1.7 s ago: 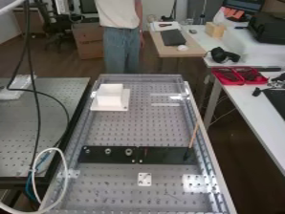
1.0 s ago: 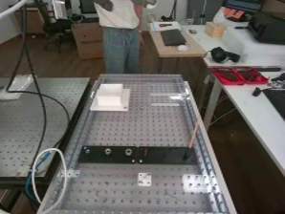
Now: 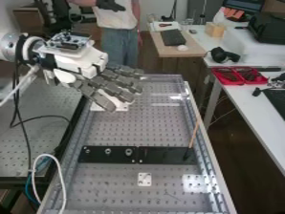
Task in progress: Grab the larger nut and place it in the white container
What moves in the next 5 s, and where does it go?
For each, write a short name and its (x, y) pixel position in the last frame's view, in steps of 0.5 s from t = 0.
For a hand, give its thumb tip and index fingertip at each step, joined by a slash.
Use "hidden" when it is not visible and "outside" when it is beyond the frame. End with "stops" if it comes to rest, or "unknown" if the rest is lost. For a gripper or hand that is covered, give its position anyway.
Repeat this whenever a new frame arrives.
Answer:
five-fingered robot hand: (117, 81)/(144, 73) (111, 111)/(131, 108) (105, 136)/(120, 136) (103, 142)/(117, 140) (103, 147)/(115, 145) (103, 149)/(115, 148) (103, 150)/(114, 149) stops
human hand in black glove on the left: (115, 11)/(125, 9) (114, 22)/(124, 20) (114, 31)/(124, 30) (113, 35)/(123, 35) (113, 37)/(122, 37) (113, 39)/(122, 39) (113, 40)/(122, 40) (114, 40)/(122, 40) stops

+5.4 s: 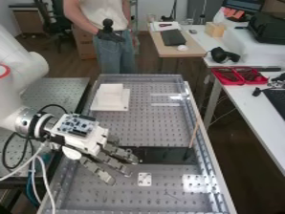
five-fingered robot hand: (105, 152)/(114, 149) (105, 152)/(114, 149) (105, 152)/(113, 150) (105, 152)/(112, 150) (105, 152)/(112, 150) (106, 151)/(113, 149) (107, 147)/(115, 145) (107, 127)/(114, 125) (106, 97)/(113, 96) (107, 83)/(113, 81) (109, 81)/(115, 79)
human hand in black glove on the left: (115, 41)/(122, 42) (115, 41)/(122, 42) (115, 42)/(122, 43) (116, 42)/(122, 43) (116, 42)/(122, 43) (116, 41)/(122, 42) (117, 38)/(123, 38) (114, 28)/(120, 27) (111, 20)/(117, 19) (111, 19)/(117, 18) (111, 22)/(117, 21)
bare human hand on the right: (134, 44)/(134, 48) (133, 44)/(134, 48) (133, 44)/(134, 48) (133, 44)/(134, 48) (133, 44)/(134, 48) (133, 44)/(134, 48) (133, 44)/(134, 48) (131, 45)/(132, 49) (126, 43)/(128, 47) (123, 40)/(124, 44) (122, 39)/(124, 43)

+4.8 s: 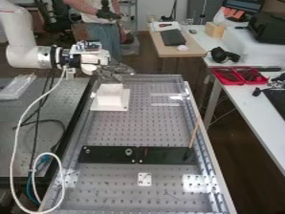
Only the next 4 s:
five-fingered robot hand: (108, 77)/(115, 76) (110, 87)/(116, 85) (109, 89)/(120, 85) (111, 76)/(128, 69) (118, 51)/(141, 40) (121, 45)/(148, 32) (122, 50)/(150, 36) stops
bare human hand on the right: (122, 39)/(123, 43) (123, 40)/(124, 44) (128, 39)/(130, 43) (149, 38)/(154, 39) (163, 38)/(171, 38) (163, 40)/(173, 39) (163, 40)/(173, 38) (162, 39)/(171, 37) (160, 36)/(168, 34)

